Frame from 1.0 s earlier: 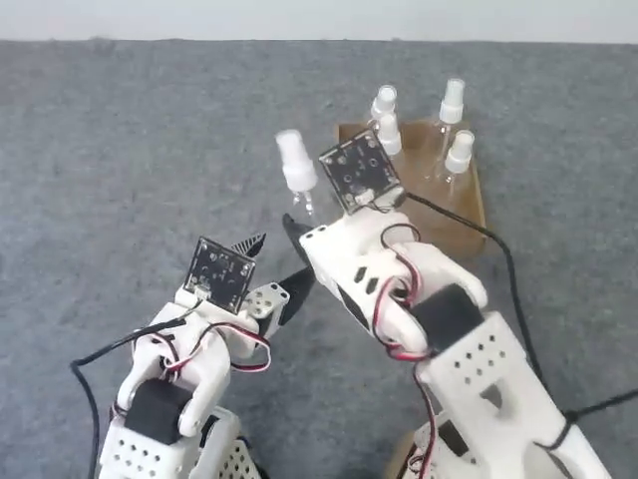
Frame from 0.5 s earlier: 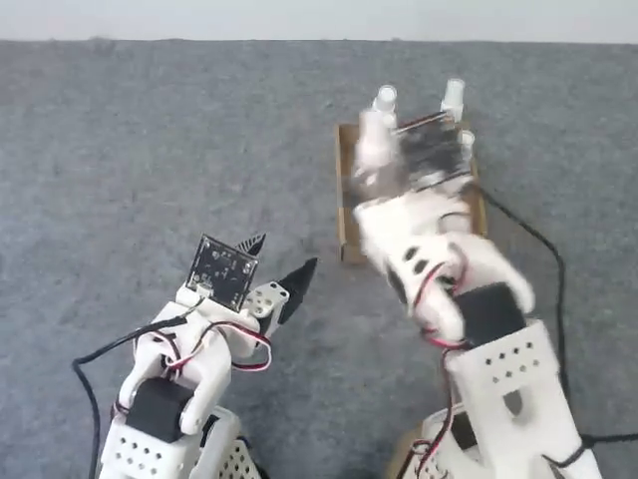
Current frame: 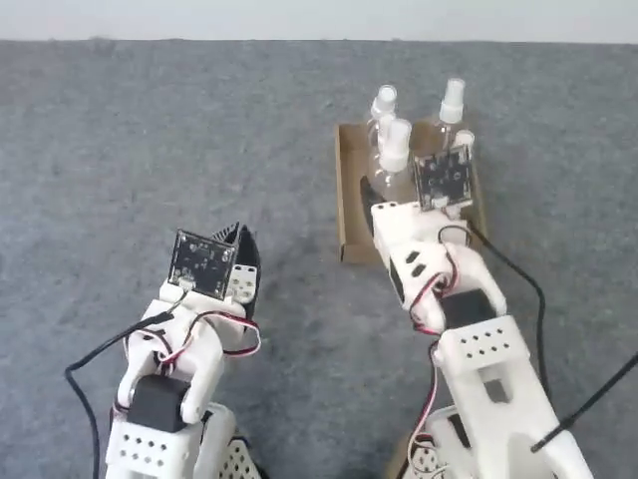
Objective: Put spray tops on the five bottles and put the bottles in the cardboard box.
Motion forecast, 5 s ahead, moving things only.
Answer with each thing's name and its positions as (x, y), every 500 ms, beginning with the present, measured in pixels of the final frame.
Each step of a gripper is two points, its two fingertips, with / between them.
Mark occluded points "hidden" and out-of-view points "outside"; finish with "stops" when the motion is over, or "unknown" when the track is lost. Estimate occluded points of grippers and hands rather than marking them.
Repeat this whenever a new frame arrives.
clear spray bottle with white top: (393, 180) (388, 186) (382, 193) (380, 198) (381, 197) (387, 197) (390, 201) stops
left gripper: (238, 223)/(245, 225) (238, 223)/(245, 225) (238, 223)/(245, 225) (238, 223)/(245, 225) (238, 223)/(245, 225) (238, 223)/(245, 225) (234, 222)/(241, 224) (214, 217)/(222, 219) (210, 231)/(217, 232) (222, 275)/(229, 277) (223, 296)/(230, 298)
right gripper: (364, 176)/(414, 178) (361, 183)/(408, 185) (359, 192)/(402, 194) (358, 198)/(400, 199) (359, 197)/(402, 198) (364, 196)/(414, 196) (368, 198)/(423, 198) (384, 215)/(423, 208) (410, 247)/(432, 240) (446, 294)/(456, 292) (456, 317)/(465, 315)

